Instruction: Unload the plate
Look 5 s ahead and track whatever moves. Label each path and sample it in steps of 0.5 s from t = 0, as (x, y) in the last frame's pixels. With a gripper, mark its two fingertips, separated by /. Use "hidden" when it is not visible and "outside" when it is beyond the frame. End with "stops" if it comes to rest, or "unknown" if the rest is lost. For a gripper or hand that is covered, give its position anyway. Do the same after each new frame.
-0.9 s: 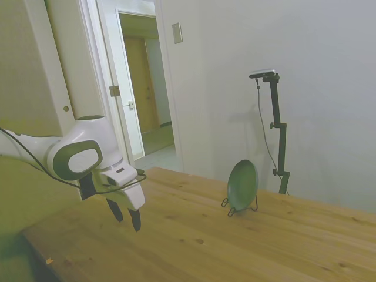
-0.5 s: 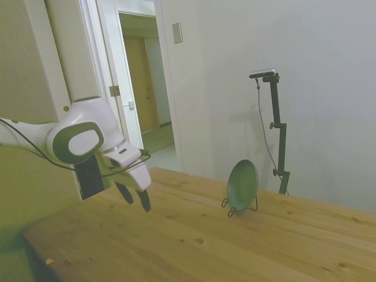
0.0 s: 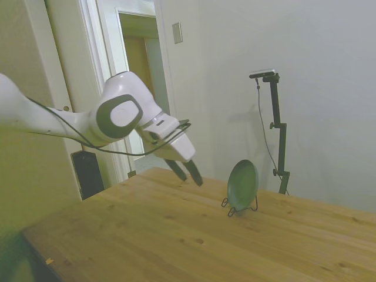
green plate: (243, 185) (243, 185) (243, 185) (243, 185) (243, 185) (243, 185) (243, 185) (245, 183) (247, 182) (239, 167) (201, 147)
gripper: (200, 184)/(185, 179) (248, 180)/(233, 176) (241, 175)/(225, 171) (259, 172)/(243, 169) (270, 176)/(252, 172) (268, 179)/(250, 174) (268, 179)/(251, 174) (265, 178)/(253, 175) (260, 175)/(258, 175) (252, 161)/(252, 161) (215, 142)/(215, 142)

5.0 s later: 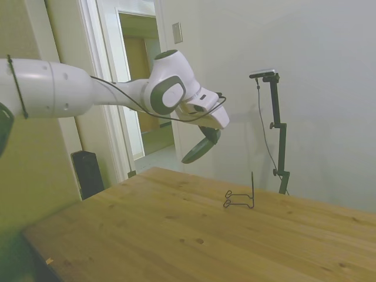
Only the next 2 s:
green plate: (201, 147) (178, 177) (186, 218) (188, 223) (190, 227)
gripper: (215, 142)/(215, 142) (195, 176)/(195, 176) (207, 217)/(207, 217) (212, 231)/(212, 231) (213, 232)/(213, 232)

